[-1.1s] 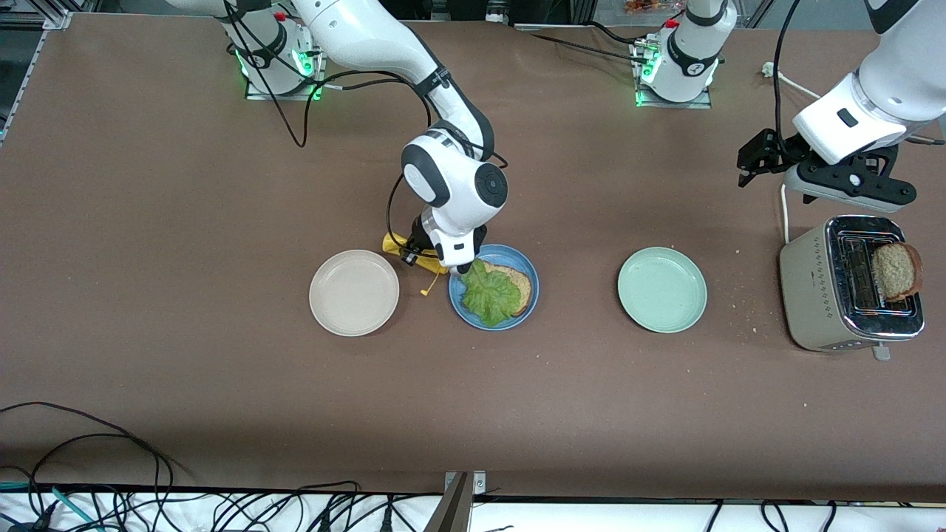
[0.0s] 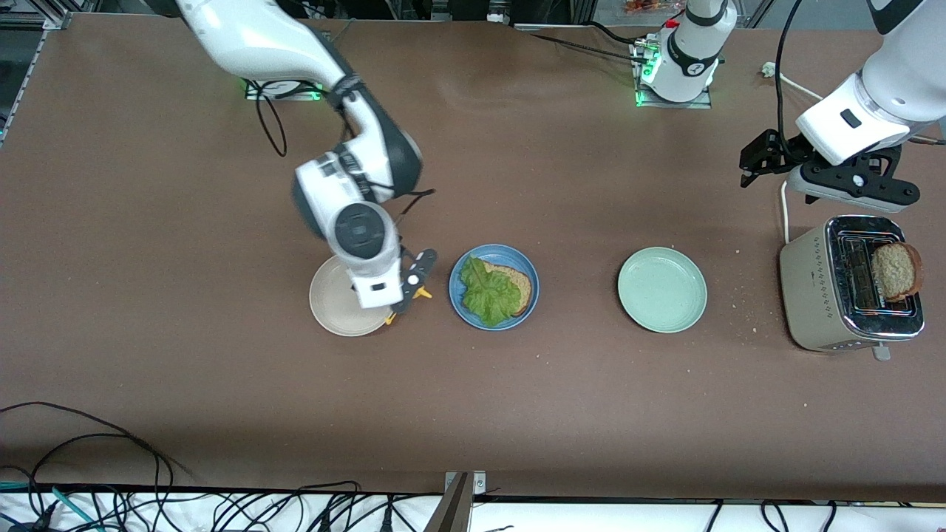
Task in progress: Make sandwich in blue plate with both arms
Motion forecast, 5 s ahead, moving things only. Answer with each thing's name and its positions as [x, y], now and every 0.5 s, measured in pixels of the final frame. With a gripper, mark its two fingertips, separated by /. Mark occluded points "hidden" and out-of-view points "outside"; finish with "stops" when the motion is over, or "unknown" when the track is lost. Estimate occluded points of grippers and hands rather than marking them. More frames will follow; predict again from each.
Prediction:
yellow mustard bottle: [402, 300] [337, 299] [272, 299] [261, 299] [264, 300] [262, 295] stops
toasted bread slice: [894, 272] [894, 272] [894, 272] [894, 272] [894, 272] [889, 270] [896, 259] [889, 239] [787, 228] [644, 237] [534, 258]
robot's left gripper: [745, 182]/[805, 197] [786, 207]/[845, 215] [845, 250]/[898, 257] [903, 268]/outside [905, 274]/[937, 277] [890, 272]/[901, 274] [900, 266]/[906, 267] [931, 232]/[936, 233] [822, 227]/[827, 229] [646, 236]/[648, 238] [554, 260]/[556, 262]
robot's right gripper: [377, 271]/[380, 268] [324, 289]/[326, 284] [268, 295]/[268, 291] [272, 298]/[272, 294] [275, 300]/[274, 296] [275, 304]/[273, 292] [271, 317]/[266, 286] [259, 325]/[253, 286] [233, 327]/[229, 287] [185, 328]/[184, 285] [154, 317]/[167, 270]

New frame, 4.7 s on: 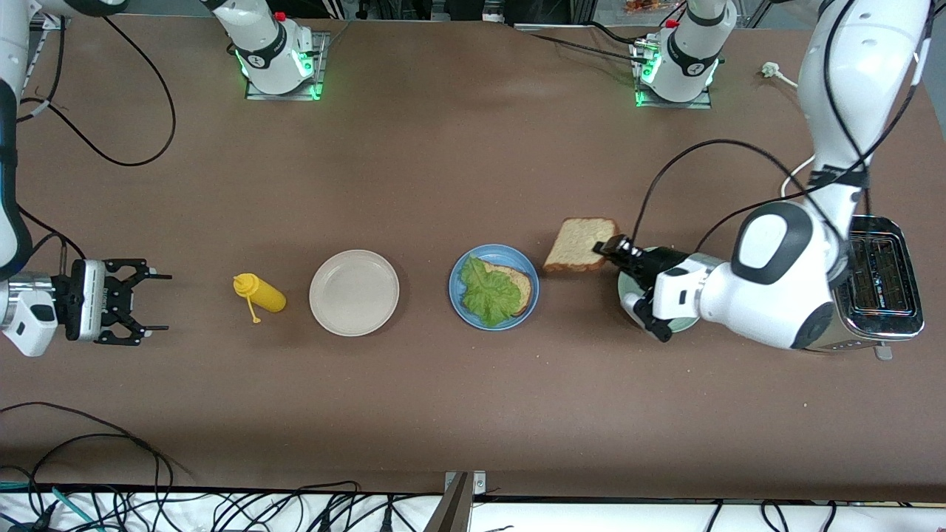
toasted bread slice: [581, 245] [498, 268] [498, 273] stops
robot's left gripper: [599, 246]/[601, 248] [512, 269]/[514, 270] [503, 279]/[505, 281] [515, 288]/[531, 301] [554, 293]/[577, 315] [623, 261]/[662, 289] [724, 204]/[782, 225] [757, 185]/[818, 201] [757, 189]/[818, 198] [749, 188]/[810, 197] [748, 188]/[809, 197]
robot's right gripper: [165, 325]/[169, 279] [149, 300]/[170, 255] [137, 257]/[180, 227] [138, 228]/[195, 215] [125, 225]/[183, 214] [81, 194]/[140, 181] [64, 189]/[124, 178] stops

